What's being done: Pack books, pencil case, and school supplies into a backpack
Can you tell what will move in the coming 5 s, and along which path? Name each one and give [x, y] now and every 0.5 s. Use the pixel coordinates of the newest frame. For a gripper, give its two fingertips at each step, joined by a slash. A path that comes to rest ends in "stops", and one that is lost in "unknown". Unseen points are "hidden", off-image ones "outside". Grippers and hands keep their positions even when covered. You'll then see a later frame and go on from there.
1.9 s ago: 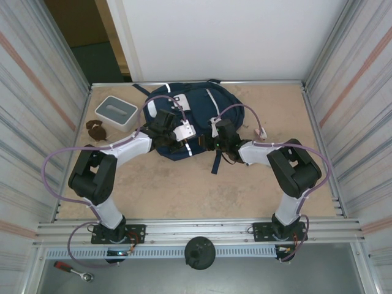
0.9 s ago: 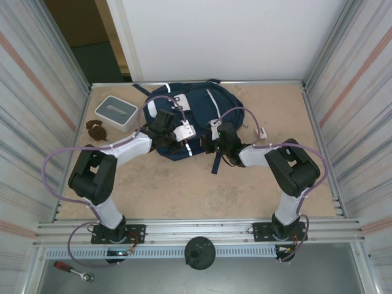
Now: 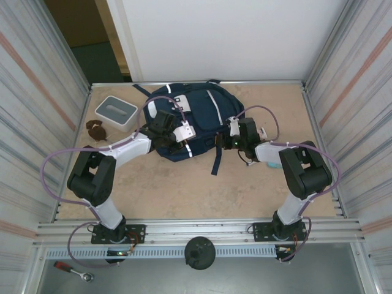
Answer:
robot's left gripper: [192, 145]/[192, 145] [192, 145]/[192, 145] [192, 145]/[192, 145] [192, 145]/[192, 145] [189, 143]/[189, 144] [185, 140]/[187, 148] [207, 144]/[207, 155] [207, 146]/[207, 147] [207, 146]/[207, 147] [206, 146]/[206, 147] [200, 146]/[200, 147]
robot's right gripper: [216, 137]/[220, 137] [215, 137]/[220, 137] [215, 138]/[219, 137] [216, 138]/[216, 138] [226, 137]/[226, 137] [223, 143]/[223, 143] [223, 145]/[223, 145] [222, 144]/[222, 144] [218, 142]/[219, 141] [217, 140]/[218, 139] [225, 140]/[226, 140]

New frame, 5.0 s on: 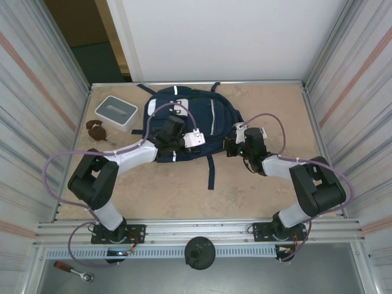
robot's left gripper: [200, 146]/[200, 147] [197, 146]/[198, 154] [211, 149]/[210, 160] [212, 152]/[212, 152] [199, 148]/[199, 148] [201, 144]/[202, 157] [216, 150]/[215, 158] [209, 153]/[209, 154] [196, 144]/[198, 154] [208, 149]/[209, 162] [206, 153]/[206, 153]
robot's right gripper: [225, 140]/[226, 140] [221, 148]/[222, 148] [214, 151]/[215, 151] [222, 148]/[222, 148] [225, 145]/[225, 145] [220, 147]/[221, 147] [217, 149]/[217, 149] [226, 146]/[226, 146] [222, 144]/[222, 144] [216, 147]/[216, 147] [221, 145]/[221, 145]

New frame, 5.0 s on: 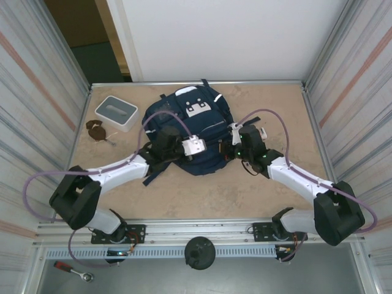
robot's left gripper: [205, 153]/[205, 153] [193, 144]/[195, 154] [212, 146]/[212, 159] [209, 150]/[209, 151] [192, 145]/[193, 151] [205, 146]/[206, 158] [210, 153]/[210, 155] [208, 153]/[208, 154] [208, 153]/[208, 153] [206, 153]/[206, 154] [198, 154]/[198, 155]
robot's right gripper: [221, 144]/[221, 144] [221, 145]/[221, 145] [219, 146]/[219, 146] [222, 144]/[222, 144] [221, 141]/[221, 141] [221, 143]/[221, 142] [219, 145]/[219, 145] [215, 146]/[215, 146] [213, 148]/[215, 147] [213, 148]/[213, 148] [222, 144]/[222, 144]

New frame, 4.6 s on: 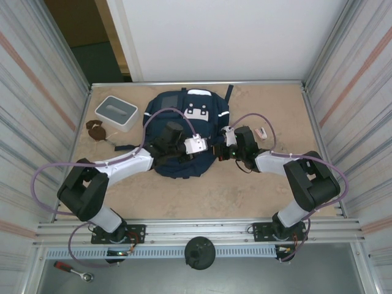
robot's right gripper: [214, 148]/[214, 148] [220, 144]/[221, 144] [215, 146]/[221, 142] [209, 149]/[213, 141] [206, 147]/[208, 144] [212, 141]/[212, 141] [209, 145]/[212, 140] [204, 149]/[207, 143] [204, 147]/[204, 146] [209, 143]/[209, 143] [213, 136]/[213, 136]

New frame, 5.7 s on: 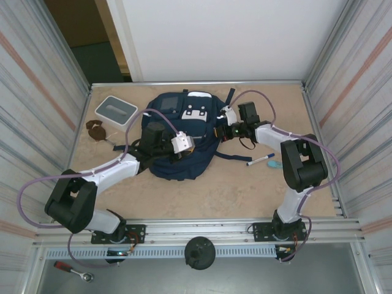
navy blue backpack: [184, 134] [185, 135] [185, 135] [186, 135] [190, 133] [196, 125] [195, 124] [193, 123] stops
robot's left gripper: [198, 153]/[198, 154] [197, 155]/[197, 156] [196, 156]/[197, 157] [196, 156]/[196, 156] [195, 153]/[195, 155] [179, 136]/[182, 140] [157, 126]/[168, 131] [168, 135]/[183, 142] [182, 137]/[200, 149] [182, 135]/[199, 145] [175, 144]/[187, 149]
robot's right gripper: [216, 131]/[216, 130] [230, 124]/[230, 124] [228, 122]/[235, 123] [222, 124]/[223, 124] [227, 129]/[227, 129] [226, 137]/[226, 137] [216, 146]/[221, 146] [214, 136]/[224, 136] [210, 137]/[220, 137] stops

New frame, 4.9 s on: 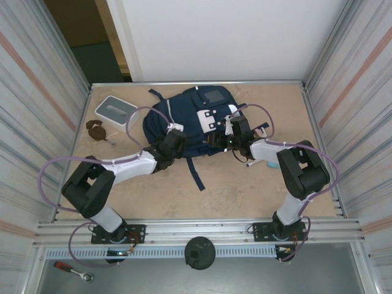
navy blue backpack: [192, 122] [192, 122] [193, 122] [194, 122] [193, 122] [192, 122] [192, 123] [194, 125] [195, 127] [195, 129] [198, 129]
robot's left gripper: [175, 142]/[188, 149] [180, 146]/[186, 149] [183, 147]/[183, 148] [182, 145]/[182, 145] [182, 146]/[182, 146] [178, 148]/[178, 148] [185, 153]/[185, 153] [188, 157]/[189, 157] [184, 151]/[184, 151] [199, 162]/[199, 162] [188, 157]/[188, 157]
robot's right gripper: [209, 138]/[219, 138] [209, 138]/[219, 138] [211, 138]/[221, 138] [208, 144]/[220, 144] [208, 150]/[217, 155] [220, 142]/[221, 143] [219, 139]/[227, 142] [204, 152]/[205, 153] [220, 141]/[220, 142] [206, 156]/[215, 160] [219, 151]/[220, 151]

